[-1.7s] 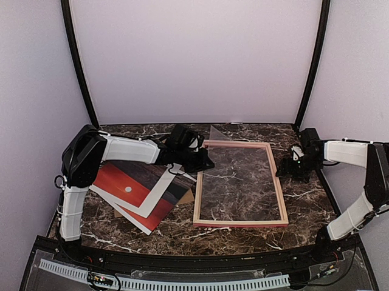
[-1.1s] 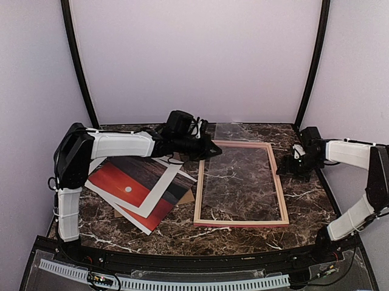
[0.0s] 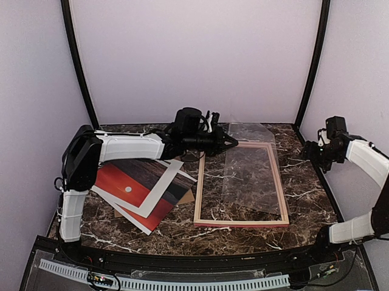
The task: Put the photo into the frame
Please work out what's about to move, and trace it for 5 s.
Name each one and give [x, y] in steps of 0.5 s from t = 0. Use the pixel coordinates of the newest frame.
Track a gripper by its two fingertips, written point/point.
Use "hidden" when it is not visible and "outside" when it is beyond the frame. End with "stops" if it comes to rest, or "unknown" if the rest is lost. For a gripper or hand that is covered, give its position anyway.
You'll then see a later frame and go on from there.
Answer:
clear acrylic sheet: [251, 162] [245, 170] [244, 172] [242, 174] [242, 174] [242, 174] [242, 174] [241, 177] stops
robot's left gripper: [236, 143]/[236, 143] [223, 157]/[223, 157] [221, 159]/[221, 159] [218, 162]/[218, 162] [218, 163]/[218, 162] [217, 163]/[217, 163] [217, 163]/[217, 163] [215, 167]/[215, 167] [214, 168]/[214, 167] [216, 168]/[216, 168] [214, 170]/[220, 168]
robot's right gripper: [300, 155]/[316, 163] [294, 159]/[312, 168] [294, 158]/[312, 167] [294, 158]/[312, 167] [293, 159]/[311, 167] [293, 159]/[311, 168] [292, 159]/[311, 168] [292, 160]/[310, 168] [292, 160]/[310, 168] [288, 161]/[306, 169] [263, 166]/[282, 170]

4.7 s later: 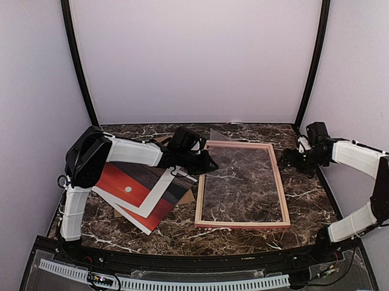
robot's left gripper: [215, 169]/[218, 168] [213, 171]/[221, 167] [212, 172]/[221, 168] [207, 175]/[219, 171] [201, 169]/[214, 167] [195, 166]/[208, 166] [180, 151]/[197, 152] [162, 148]/[180, 149] [153, 151]/[171, 151] [140, 150]/[157, 149] [135, 151]/[154, 150]
robot's right gripper: [278, 163]/[296, 169] [251, 165]/[270, 169] [234, 173]/[252, 175] [234, 175]/[251, 177] [234, 174]/[251, 176] [238, 174]/[257, 176] [267, 165]/[286, 168] [274, 177]/[284, 178] [277, 181]/[281, 181] [279, 181]/[281, 181] [273, 172]/[286, 172]

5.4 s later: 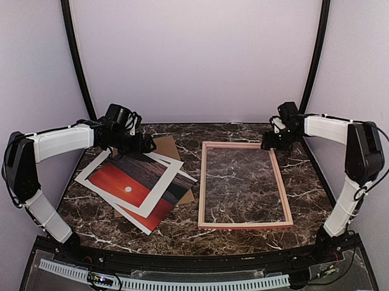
clear acrylic sheet: [242, 181] [241, 182] [240, 183] [239, 187] [238, 191] stops
pink wooden picture frame: [243, 183] [242, 184] [241, 186] [240, 189] [238, 192] stops
white mat border: [130, 175] [130, 175] [129, 175] [125, 177] [121, 178] stops
red sunset photo: [139, 186] [139, 186] [138, 186] [132, 188] [128, 189] stops
brown backing board: [149, 173] [149, 173] [148, 174] [144, 175] [140, 176] stops
robot's left gripper: [137, 149]/[156, 147] [145, 143]/[162, 142] [150, 146]/[166, 145] [160, 146]/[175, 147] [172, 151]/[186, 155] [187, 152]/[196, 157] [190, 160]/[197, 164] [190, 160]/[198, 165] [192, 160]/[199, 167] [194, 162]/[198, 166] [193, 162]/[195, 164]
robot's right gripper: [262, 147]/[277, 148] [267, 156]/[278, 157] [272, 168]/[276, 169] [269, 167]/[271, 166] [253, 161]/[256, 160] [251, 162]/[258, 160] [256, 168]/[264, 165] stops

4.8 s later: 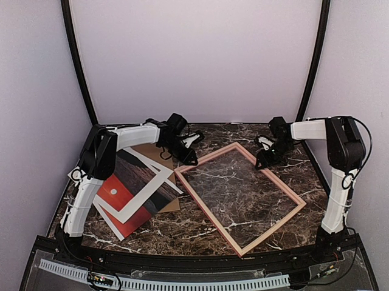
clear acrylic sheet: [238, 192] [238, 192] [238, 192] [238, 192] [238, 192] [238, 192] [238, 191] [238, 189] [238, 186] [238, 181] [237, 179]
pink wooden picture frame: [239, 192] [239, 192] [239, 192] [239, 192] [239, 192] [239, 192] [239, 192] [239, 190] [239, 188] [239, 185] [237, 184]
robot's left gripper: [194, 163]/[196, 164] [192, 162]/[194, 162] [191, 156]/[191, 156] [188, 157]/[195, 159] [189, 161]/[194, 163] [191, 163]/[193, 164] [192, 161]/[192, 161] [193, 157]/[193, 157] [195, 152]/[195, 152] [196, 143]/[197, 143] [196, 144]/[197, 144]
robot's right gripper: [257, 168]/[265, 166] [257, 168]/[265, 166] [257, 168]/[266, 166] [258, 168]/[267, 166] [258, 168]/[267, 166] [258, 168]/[267, 166] [258, 168]/[267, 166] [259, 166]/[269, 164] [260, 161]/[271, 159] [259, 155]/[270, 154] [264, 164]/[270, 163]

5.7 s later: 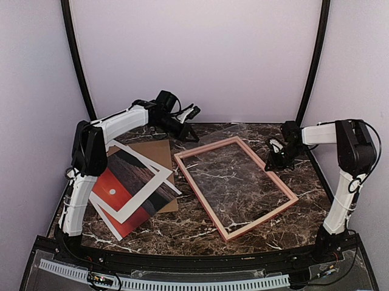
clear acrylic sheet: [235, 178] [235, 175] [235, 172] [234, 168] [231, 166] [229, 165] [229, 164] [230, 161] [230, 156] [230, 152] [232, 150]
pink wooden picture frame: [234, 182] [234, 180] [234, 177] [234, 173] [232, 175] [231, 178] [230, 174] [229, 171] [228, 169] [228, 167] [229, 164]
robot's left gripper: [197, 140]/[197, 140] [200, 141]/[200, 141] [208, 140]/[208, 140] [208, 132]/[208, 132] [208, 130]/[208, 130] [205, 126]/[205, 126] [206, 124]/[206, 124] [211, 121]/[211, 121] [212, 109]/[212, 109] [207, 106]/[207, 106] [208, 104]/[208, 104]
robot's right gripper: [266, 169]/[269, 169] [266, 168]/[269, 168] [266, 166]/[269, 166] [267, 165]/[270, 166] [265, 165]/[274, 167] [269, 166]/[280, 169] [274, 178]/[280, 179] [274, 178]/[279, 179] [273, 176]/[280, 178] [272, 169]/[283, 172] [275, 181]/[282, 183]

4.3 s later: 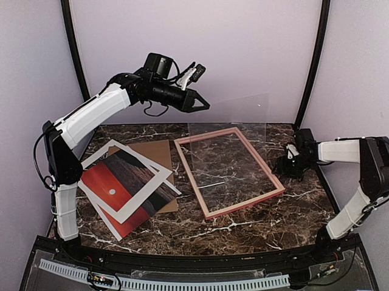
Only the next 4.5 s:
clear acrylic sheet: [230, 153] [231, 150] [232, 148] [229, 139] [221, 124] [213, 123] [206, 130] [203, 136] [203, 141] [205, 143]
pink wooden picture frame: [227, 169] [229, 165] [230, 162] [233, 159] [236, 155] stops
robot's left gripper: [208, 106]/[208, 106] [208, 104]/[208, 104] [208, 104]/[208, 104] [208, 92]/[208, 92] [204, 81]/[204, 81] [195, 80]/[196, 80] [170, 75]/[170, 75] [171, 93]/[171, 93] [168, 88]/[168, 88] [169, 89]/[169, 89]
robot's right gripper: [272, 172]/[284, 175] [274, 176]/[283, 178] [277, 182]/[281, 183] [278, 181]/[281, 182] [274, 178]/[284, 180] [268, 145]/[280, 147] [256, 121]/[268, 118] [249, 131]/[251, 126] [249, 141]/[249, 138] [247, 141]/[247, 141]

